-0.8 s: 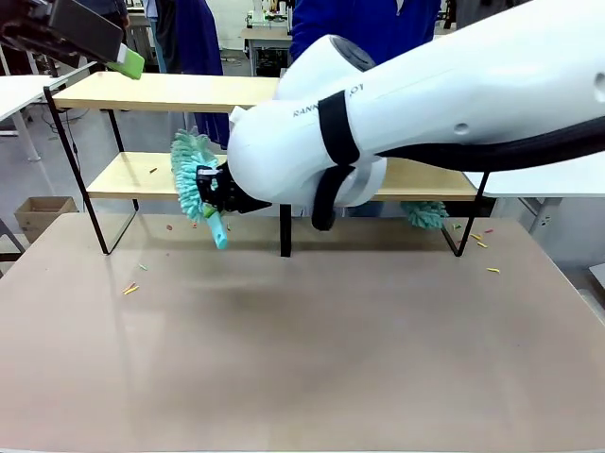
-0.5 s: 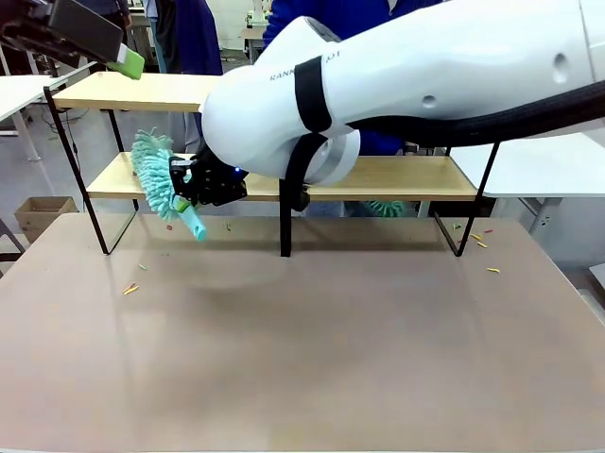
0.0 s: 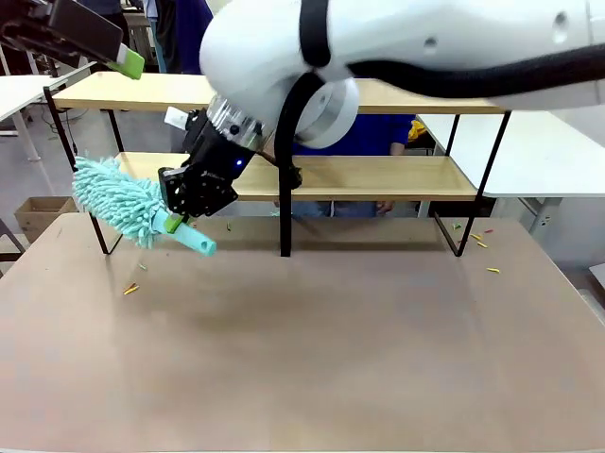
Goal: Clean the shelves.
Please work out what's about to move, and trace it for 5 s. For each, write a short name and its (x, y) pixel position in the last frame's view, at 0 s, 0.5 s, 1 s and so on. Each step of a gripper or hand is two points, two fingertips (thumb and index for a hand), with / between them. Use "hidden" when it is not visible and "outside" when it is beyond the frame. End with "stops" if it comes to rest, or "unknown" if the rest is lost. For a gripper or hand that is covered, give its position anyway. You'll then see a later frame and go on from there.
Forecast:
turquoise microfiber duster: (138, 205) (218, 226) (299, 248) (343, 248) (452, 171) hidden hidden hidden hidden hidden hidden
turquoise microfiber duster: hidden hidden (263, 193) (250, 190) (197, 193) hidden hidden hidden hidden hidden hidden
small red scrap: hidden hidden (169, 227) (169, 227) hidden hidden (108, 225) stops
small green scrap: (228, 226) hidden hidden hidden hidden hidden (112, 223) stops
hand on the left: (282, 203)/(277, 206) (265, 178)/(261, 184) (248, 153)/(245, 162) (243, 143)/(238, 151) (221, 144)/(212, 150) (225, 151)/(217, 157) (246, 158)/(239, 165) (265, 189)/(260, 196) (267, 209)/(262, 217) (268, 209)/(264, 217) outside
hand on the right: (379, 205)/(380, 213) (379, 204)/(379, 212) (378, 202)/(378, 211) (379, 196)/(379, 205) (375, 196)/(376, 204) (370, 200)/(372, 207) (366, 201)/(369, 208) (371, 204)/(373, 212) (379, 209)/(381, 217) (384, 208)/(385, 216) (390, 205)/(391, 214)
robot's left gripper: (139, 73)/(84, 62) (139, 73)/(84, 62) (139, 73)/(84, 62) (139, 73)/(84, 62) (138, 72)/(83, 61) (138, 72)/(83, 61) (138, 73)/(84, 62) (138, 73)/(83, 62) (138, 73)/(83, 62) (155, 79)/(107, 71) (85, 195)/(85, 224)
robot's right gripper: (176, 230)/(170, 229) (231, 213)/(226, 211) (352, 257)/(351, 255) (403, 284)/(403, 283) (542, 211)/(545, 207) outside outside outside outside outside outside

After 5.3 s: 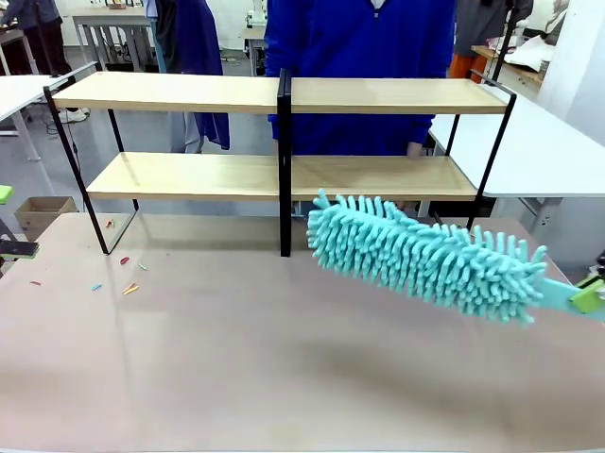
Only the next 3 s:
turquoise microfiber duster: (475, 274) (455, 264) (437, 311) (435, 344) (435, 350) stops
robot's left gripper: (13, 207)/(40, 256) (33, 234)/(51, 282) (18, 223)/(40, 272) stops
robot's right gripper: (570, 299)/(572, 303) (538, 274)/(539, 279) (517, 313)/(522, 322) (540, 295)/(547, 313) outside outside outside

